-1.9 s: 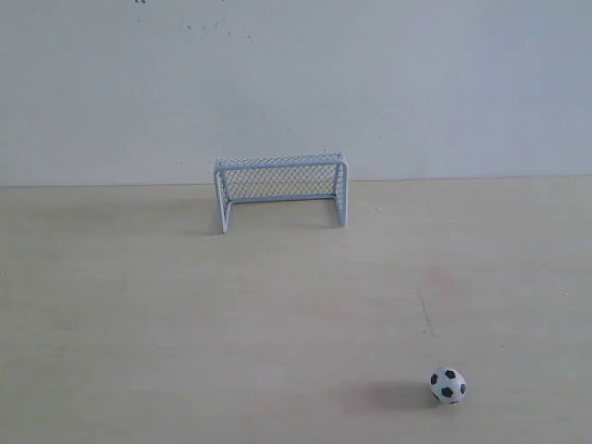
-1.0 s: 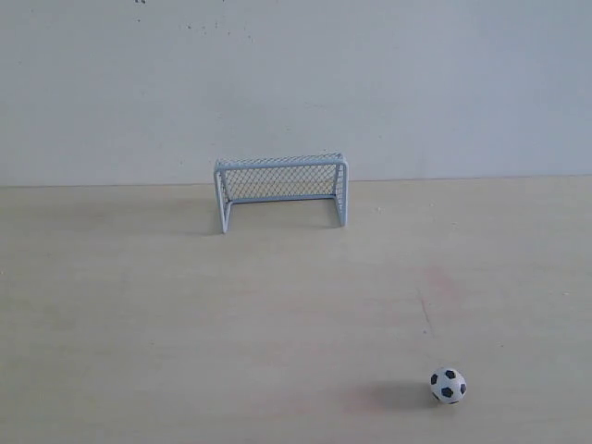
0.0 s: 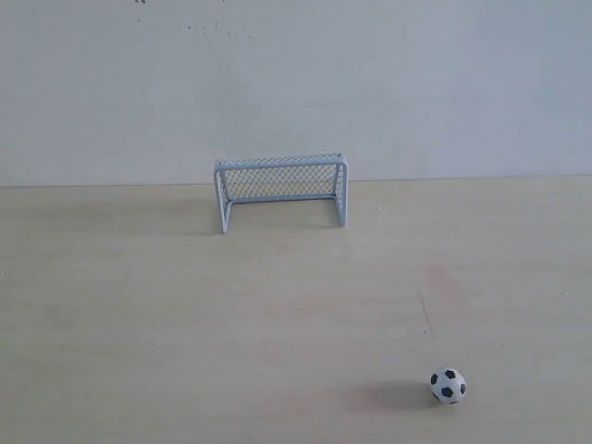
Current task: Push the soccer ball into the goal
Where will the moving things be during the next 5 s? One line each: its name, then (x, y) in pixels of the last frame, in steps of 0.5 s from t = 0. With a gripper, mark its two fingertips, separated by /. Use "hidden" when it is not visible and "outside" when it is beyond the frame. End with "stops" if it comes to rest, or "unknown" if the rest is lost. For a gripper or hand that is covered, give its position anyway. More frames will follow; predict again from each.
black and white soccer ball: (448, 386) (448, 386) (448, 386) (448, 386) (448, 386) (448, 386) (398, 321) (322, 268) (258, 311) hidden hidden
robot's right gripper: outside outside (589, 193)/(589, 193) (535, 386)/(535, 386) (490, 425)/(490, 425) (489, 431)/(489, 430) (481, 433)/(481, 433) (392, 181)/(392, 181) (441, 257)/(441, 257) (457, 237)/(458, 236) (460, 231)/(460, 231)

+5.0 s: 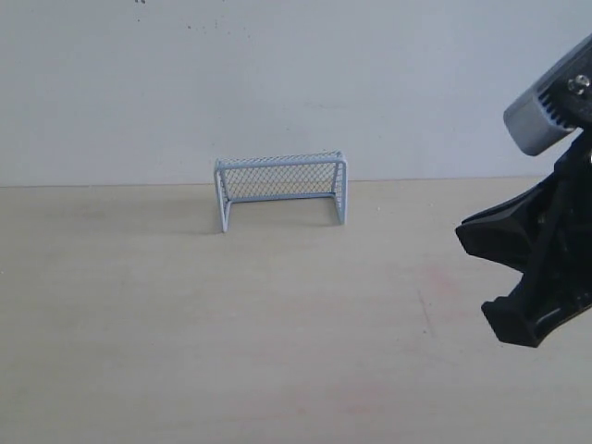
robot's right gripper: (460, 231)/(460, 231) (452, 199)/(453, 198) outside outside outside outside outside outside stops

